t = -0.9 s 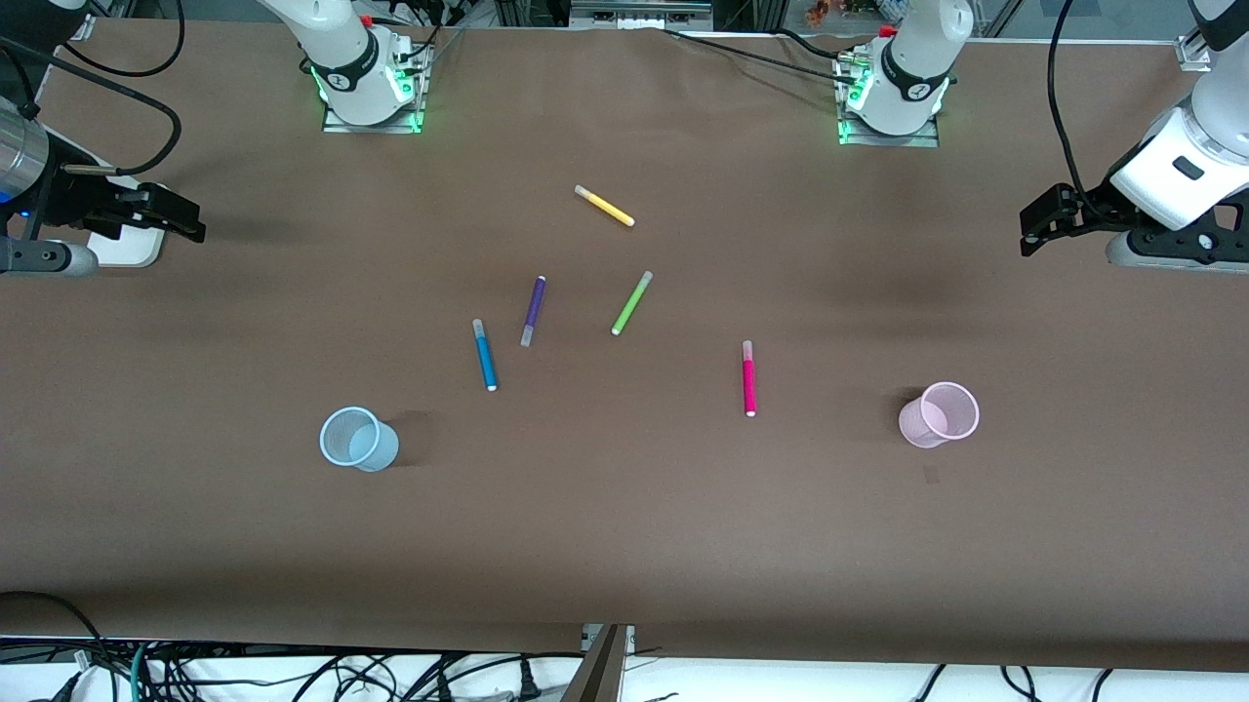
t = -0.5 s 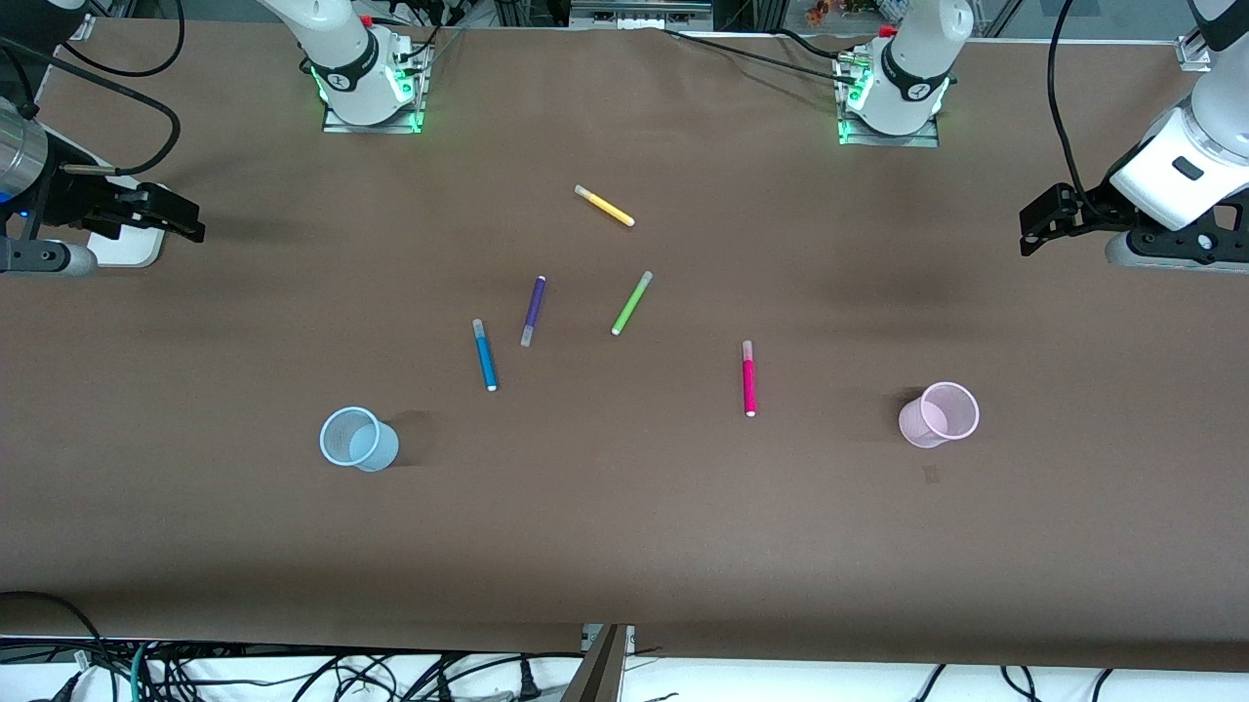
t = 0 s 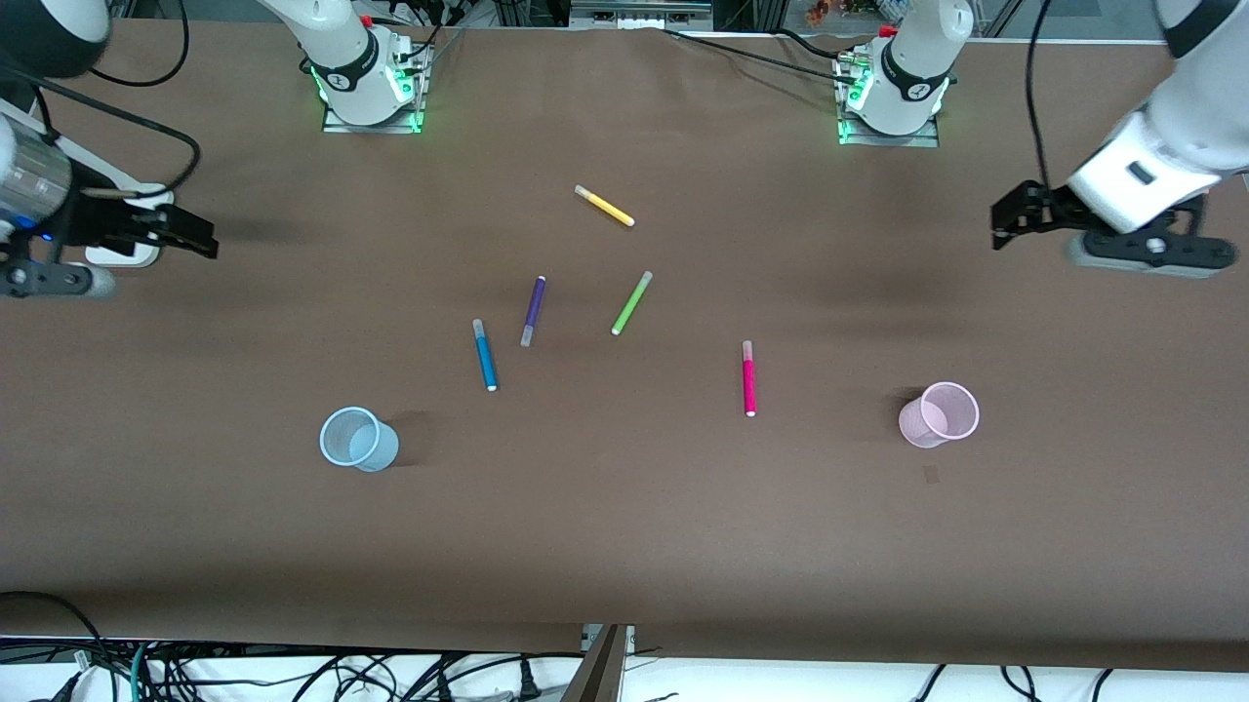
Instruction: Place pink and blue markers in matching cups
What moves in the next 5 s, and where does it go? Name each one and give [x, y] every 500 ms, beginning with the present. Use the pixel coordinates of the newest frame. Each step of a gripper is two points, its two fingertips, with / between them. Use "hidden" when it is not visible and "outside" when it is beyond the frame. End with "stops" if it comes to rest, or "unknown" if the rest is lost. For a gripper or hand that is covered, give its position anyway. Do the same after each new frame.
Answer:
blue marker: [484, 355] [484, 355] [484, 355] [484, 355] [482, 358] [463, 385] [439, 412] [375, 435] [350, 450] [358, 448] [361, 435]
pink marker: [747, 378] [747, 378] [747, 378] [747, 378] [750, 379] [776, 383] [809, 387] [904, 400] [947, 411] stops
robot's left gripper: [1000, 243]/[1078, 251] [907, 264]/[974, 278] [800, 343]/[855, 354] [731, 345]/[781, 357] [737, 353]/[769, 363] [759, 355]/[768, 358] [811, 357]/[821, 360] [931, 361]/[941, 367] [994, 361]/[1002, 370] [986, 363]/[1015, 392] [952, 328]/[1012, 363]
robot's right gripper: [135, 248]/[210, 250] [245, 305]/[316, 298] [387, 378]/[445, 364] [446, 398]/[498, 384] [472, 389]/[505, 379] [483, 386]/[492, 383] [452, 411]/[462, 406] [382, 444]/[388, 433] [369, 464]/[373, 452] [373, 464]/[377, 452] [344, 474]/[361, 437]

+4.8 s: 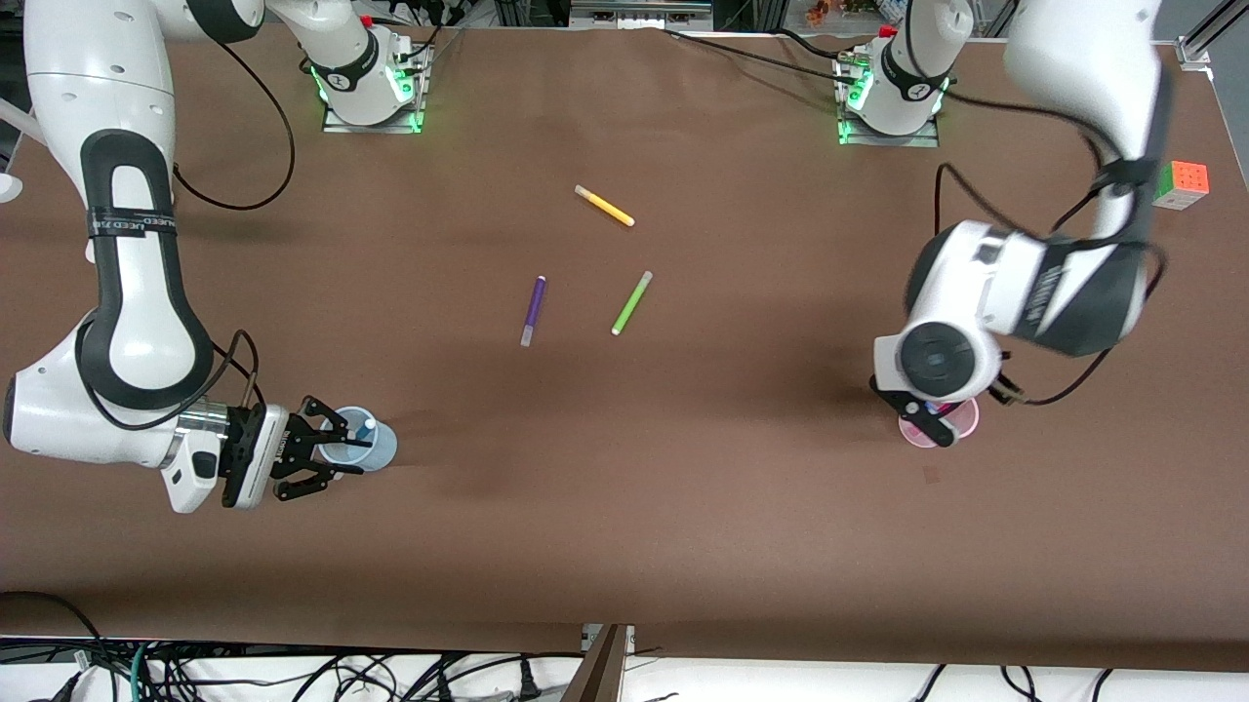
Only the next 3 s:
robot's left gripper: [946, 338]/[999, 378] [1002, 332]/[1076, 361] [1065, 307]/[1151, 323] [1065, 257]/[1146, 259] [1048, 256]/[1128, 260] [1047, 253]/[1127, 257] unknown
robot's right gripper: [362, 469]/[370, 446] [311, 443]/[355, 405] [269, 362]/[332, 351] [149, 279]/[224, 274] [127, 201]/[203, 199] [133, 209]/[208, 206] unknown

